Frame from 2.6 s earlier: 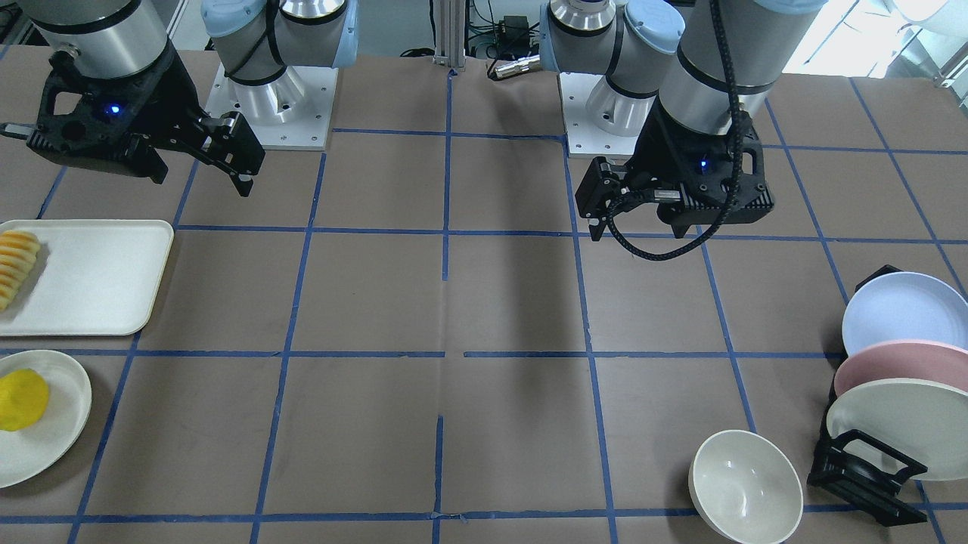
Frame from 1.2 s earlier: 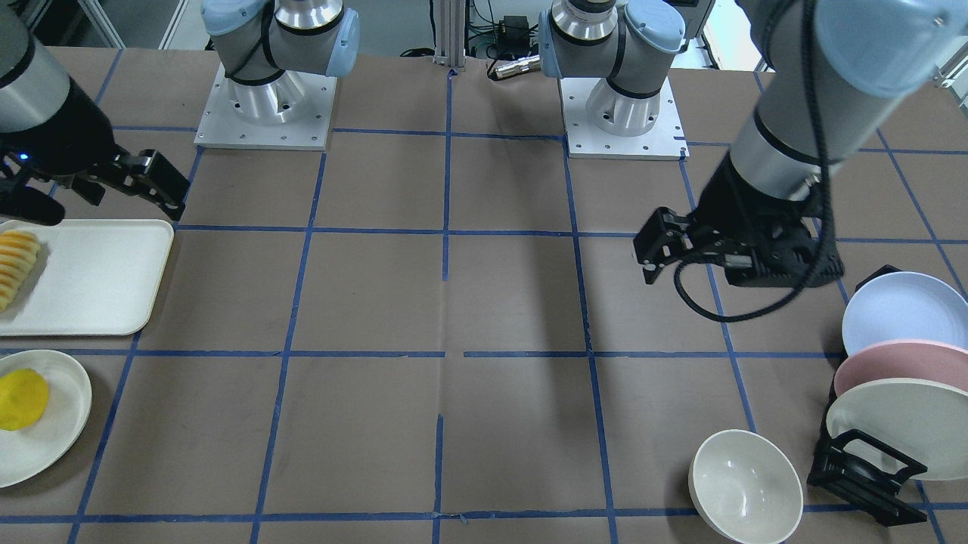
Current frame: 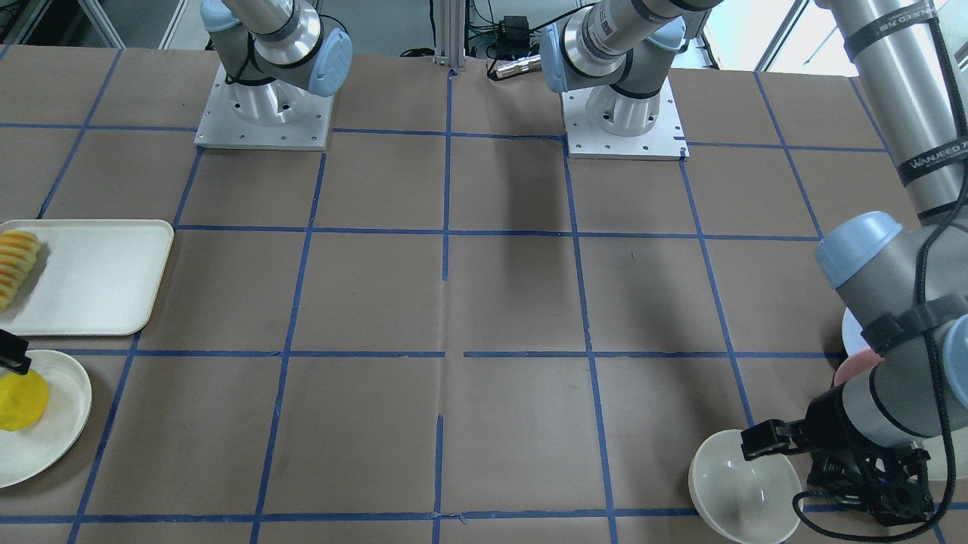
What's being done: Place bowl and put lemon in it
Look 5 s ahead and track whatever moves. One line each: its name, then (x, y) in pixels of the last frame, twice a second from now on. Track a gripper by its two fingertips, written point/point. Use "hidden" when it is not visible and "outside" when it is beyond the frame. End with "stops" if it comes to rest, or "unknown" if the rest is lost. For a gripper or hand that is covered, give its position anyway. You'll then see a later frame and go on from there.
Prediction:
white bowl: (746, 487) (746, 487) (745, 487) (745, 487) (741, 481) (727, 467) (633, 432) (540, 397) (507, 379) (481, 364) (455, 348)
yellow lemon: (20, 399) (20, 399) (20, 399) (21, 399) (18, 386) (17, 358) (81, 332) (145, 307) (199, 302) (252, 300) (305, 298)
robot's left gripper: (806, 452)/(745, 452) (806, 469)/(747, 469) (802, 474)/(747, 475) (787, 476)/(754, 476) (774, 477)/(758, 477) (770, 471)/(770, 471) (702, 439)/(702, 439) (588, 399)/(588, 399) (533, 377)/(533, 377) (513, 369)/(513, 369) (497, 353)/(497, 353)
robot's right gripper: (20, 363)/outside (25, 400)/outside (35, 400)/outside (46, 400)/outside (35, 397)/outside (32, 364)/outside (86, 334)/(39, 333) (164, 316)/(117, 311) (254, 309)/(209, 299) (302, 305)/(258, 295) (328, 309)/(285, 298)

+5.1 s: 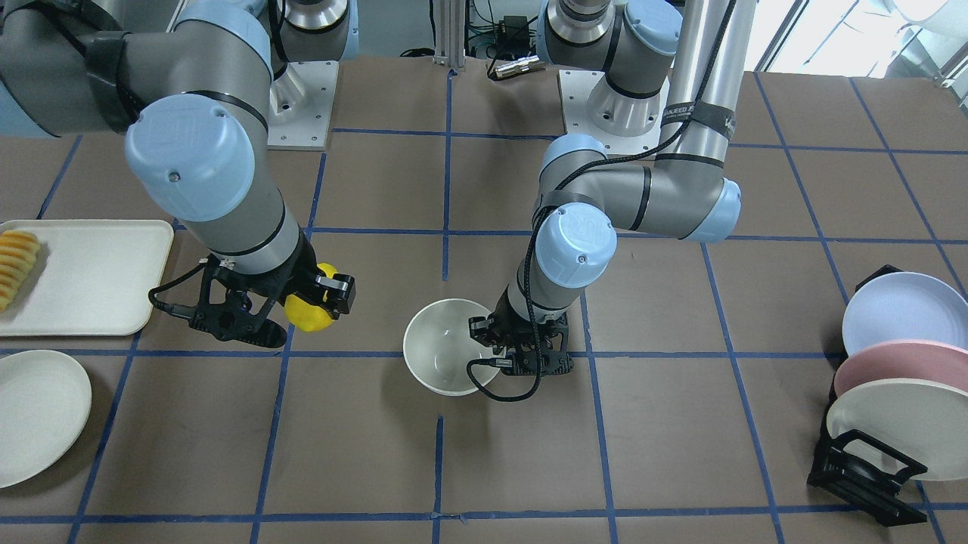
yellow lemon: (312, 298) (342, 306) (374, 316) (417, 337) (433, 342) (449, 347) stops
robot's left gripper: (497, 349)/(497, 349) (497, 339)/(495, 339) (540, 338)/(488, 340) (603, 302)/(541, 305) (634, 253)/(567, 254) (664, 221)/(594, 221) (678, 215)/(606, 216) (688, 219)/(616, 221) (686, 223)/(615, 225) (681, 223)/(610, 221) (680, 223)/(608, 221)
robot's right gripper: (333, 310)/(290, 299) (376, 320)/(334, 309) (393, 325)/(351, 315) (432, 341)/(392, 332) (465, 346)/(427, 340) (469, 347)/(433, 341) (468, 350)/(429, 344) (460, 339)/(402, 330) (371, 307)/(303, 298) (270, 237)/(194, 225) (265, 207)/(188, 196)

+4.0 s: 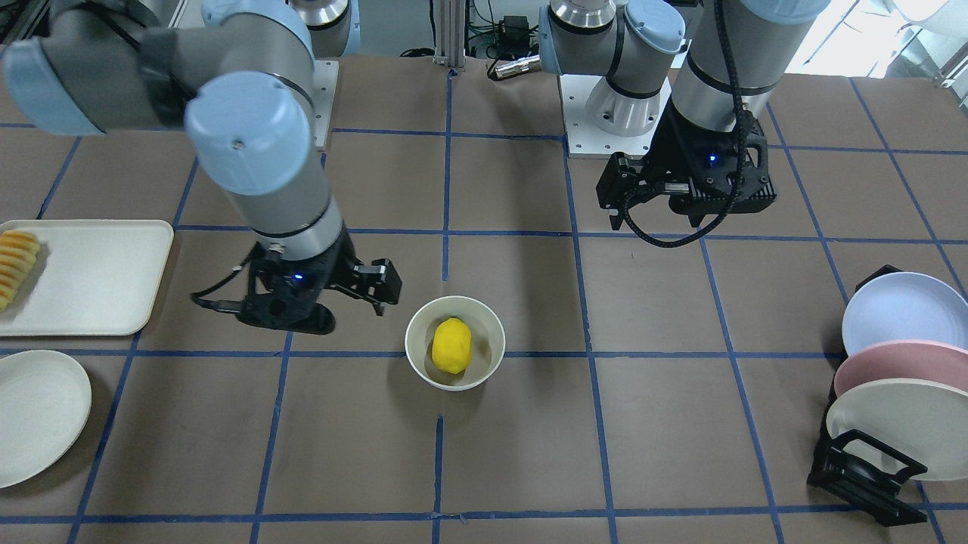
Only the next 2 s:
robot's right gripper: (380, 309)/(313, 300) (271, 242)/(196, 230) (265, 207)/(188, 196) stops

